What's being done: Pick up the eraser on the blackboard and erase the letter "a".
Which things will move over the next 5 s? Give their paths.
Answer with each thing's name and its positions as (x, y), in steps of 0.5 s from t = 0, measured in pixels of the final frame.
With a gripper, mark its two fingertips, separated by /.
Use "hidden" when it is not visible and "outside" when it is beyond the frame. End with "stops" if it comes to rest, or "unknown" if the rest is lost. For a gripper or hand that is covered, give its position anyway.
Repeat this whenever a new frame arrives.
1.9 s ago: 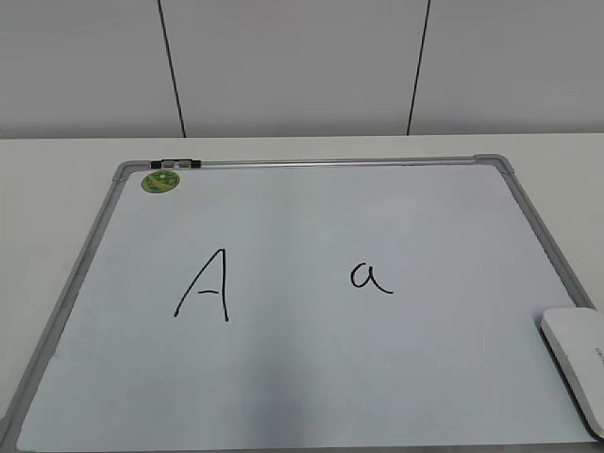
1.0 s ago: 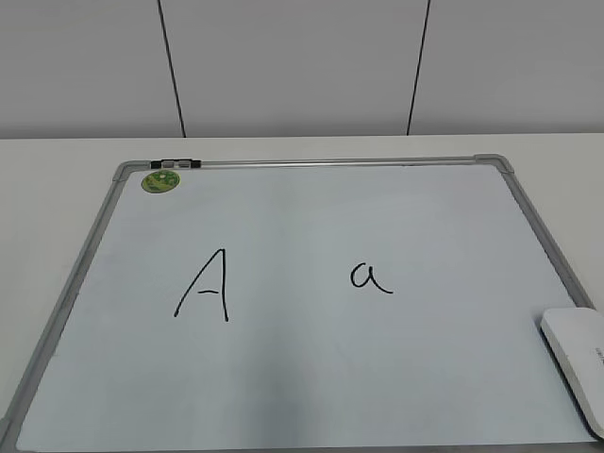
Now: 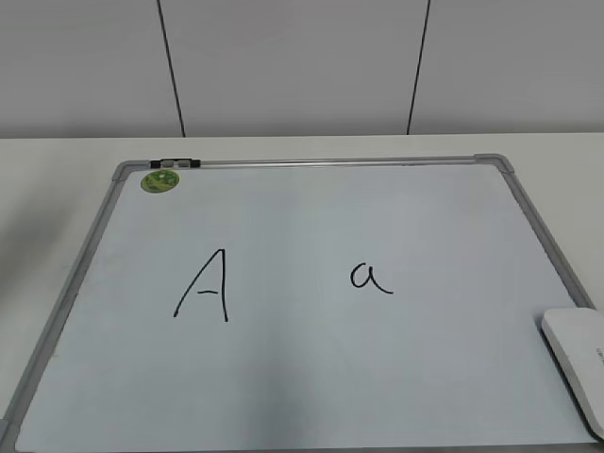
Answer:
robot's left gripper: (3, 172)/(29, 171) (46, 200)/(69, 199) (75, 214)/(96, 214) (92, 250)/(111, 250) (99, 255)/(119, 254) (111, 255)/(114, 255) stops
robot's right gripper: outside outside outside outside outside outside outside outside outside (578, 363)/outside (559, 377)/outside

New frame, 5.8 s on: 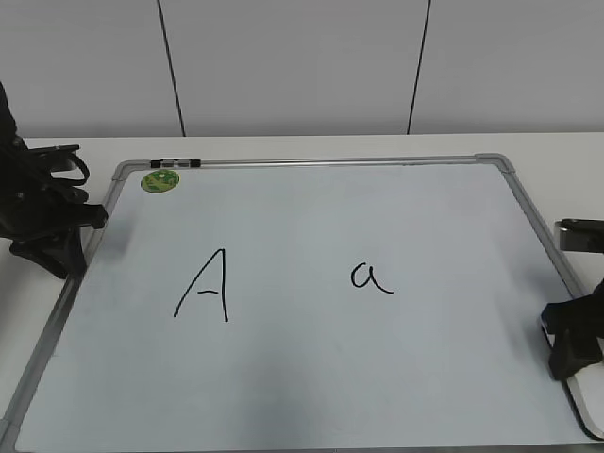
white board eraser: (593, 370) (531, 334) (468, 297) (406, 261) (372, 270) (341, 284) (372, 270) (411, 246) (451, 222) (519, 198) (560, 201)
robot's right gripper: (562, 377)/outside (537, 301)/(589, 306) (429, 265)/(472, 260) (372, 267)/(410, 260) (337, 280)/(375, 272) (309, 294)/(348, 284) (347, 274)/(385, 266) (376, 262)/(414, 256) (422, 246)/(461, 242) (487, 163)/(533, 160) (540, 202)/(587, 201)

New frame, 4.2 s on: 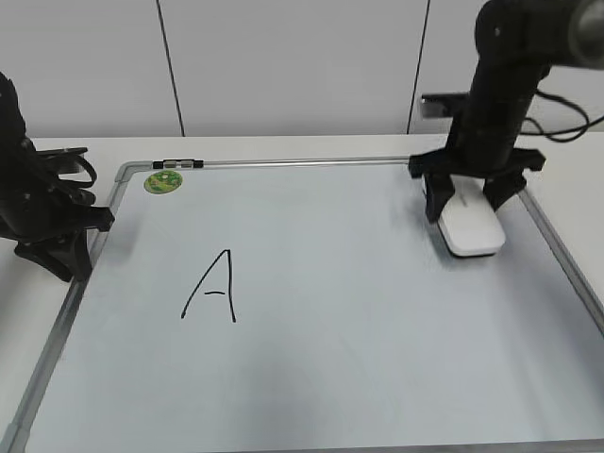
white board eraser: (463, 214) (545, 190) (558, 212) (552, 241) (540, 249) stops
robot's left gripper: (105, 261)/(116, 261) (105, 261)/(116, 261) (105, 261)/(116, 261) (105, 261)/(116, 261) (105, 261)/(116, 261) (104, 261)/(117, 261) (52, 216)/(105, 220) (11, 207)/(63, 211) outside outside outside
robot's right gripper: (431, 221)/(472, 218) (516, 176)/(563, 176) (539, 206)/(584, 203) (524, 252)/(566, 250) (510, 254)/(552, 255) (501, 231)/(554, 232) (511, 194)/(565, 195) (510, 130)/(556, 139) (542, 126)/(597, 132) outside outside

